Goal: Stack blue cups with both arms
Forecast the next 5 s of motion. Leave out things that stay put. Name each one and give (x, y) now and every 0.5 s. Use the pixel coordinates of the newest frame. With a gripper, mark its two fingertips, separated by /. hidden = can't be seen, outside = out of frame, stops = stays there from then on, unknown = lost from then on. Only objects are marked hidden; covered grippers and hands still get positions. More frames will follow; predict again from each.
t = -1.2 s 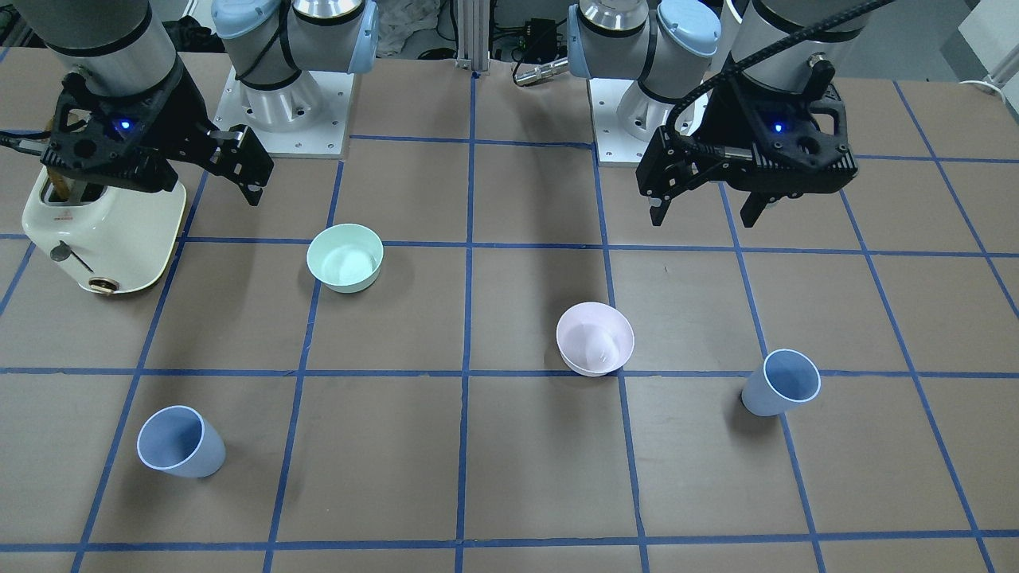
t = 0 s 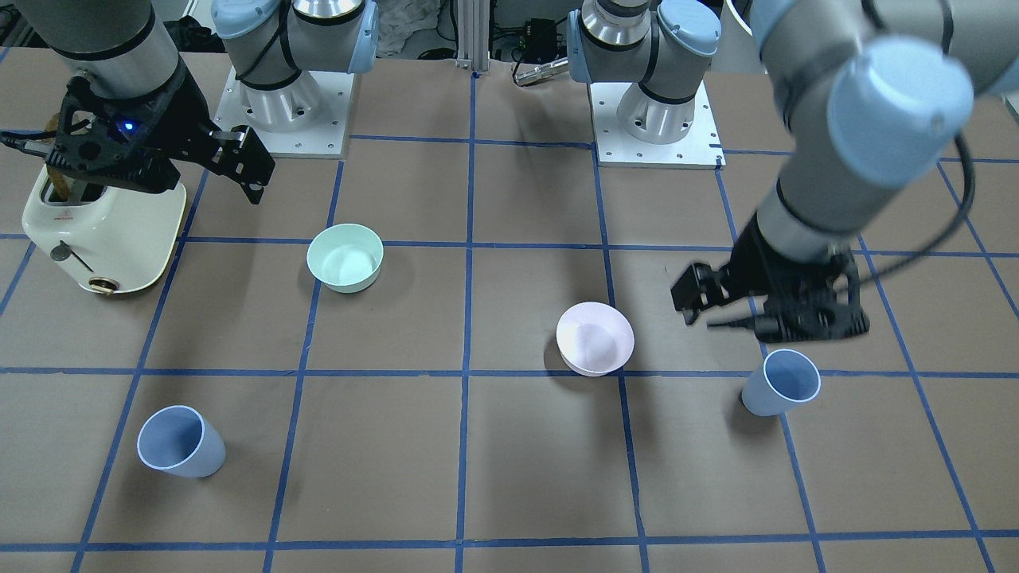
blue cup: (780, 382) (780, 382) (778, 383) (747, 401) (625, 385) (555, 351) (504, 317) (469, 294) stops
blue cup: (181, 441) (181, 441) (181, 441) (181, 441) (181, 441) (183, 438) (184, 435) (196, 421) (229, 386) (303, 335) (438, 258)
robot's left gripper: (762, 312)/(689, 317) (783, 371)/(719, 381) (779, 371)/(745, 376) (739, 382)/(736, 383) (602, 376)/(598, 377) (454, 295)/(451, 296) (445, 289)/(442, 289) (477, 275)/(436, 282) (635, 214)/(561, 223) (730, 242)/(651, 241) (743, 232)/(662, 233)
robot's right gripper: (257, 199)/(180, 185) (254, 206)/(177, 192) (199, 248)/(122, 234) (155, 343)/(77, 333) (158, 414)/(86, 404) (176, 426)/(109, 417) (185, 429)/(122, 421) (160, 428)/(148, 426) (150, 405)/(146, 405) (297, 321)/(293, 320) (436, 242)/(433, 241)

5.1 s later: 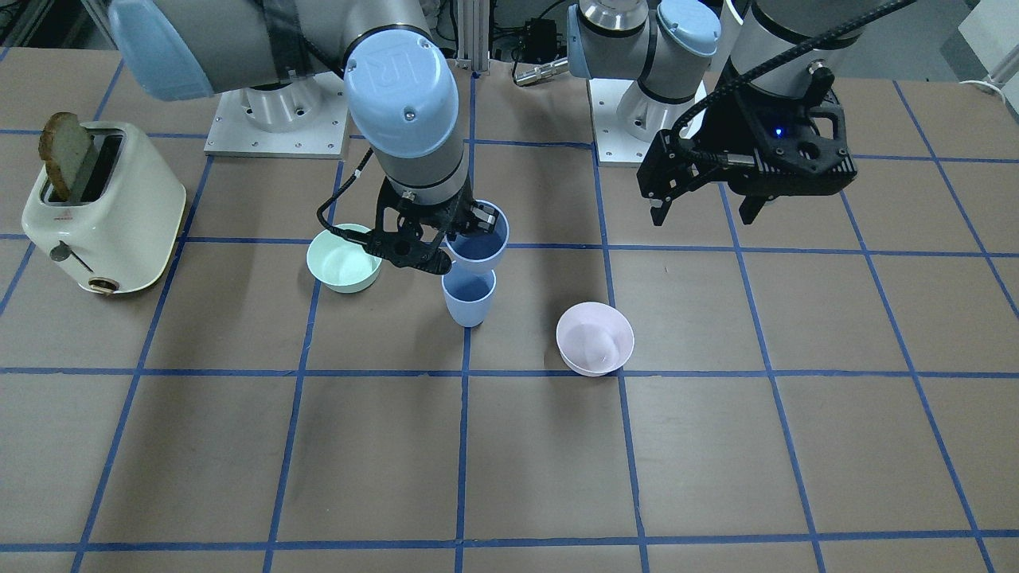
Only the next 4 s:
blue cup: (476, 237) (477, 245) (479, 252) (477, 259) (473, 265) (469, 271) stops
robot's right gripper: (451, 232)/(448, 232) (462, 240)/(459, 239) (460, 252)/(457, 251) (456, 251)/(453, 250) (447, 254)/(444, 253) (457, 265)/(432, 257) (460, 280)/(397, 258) (339, 307)/(264, 291) (243, 256)/(159, 246)

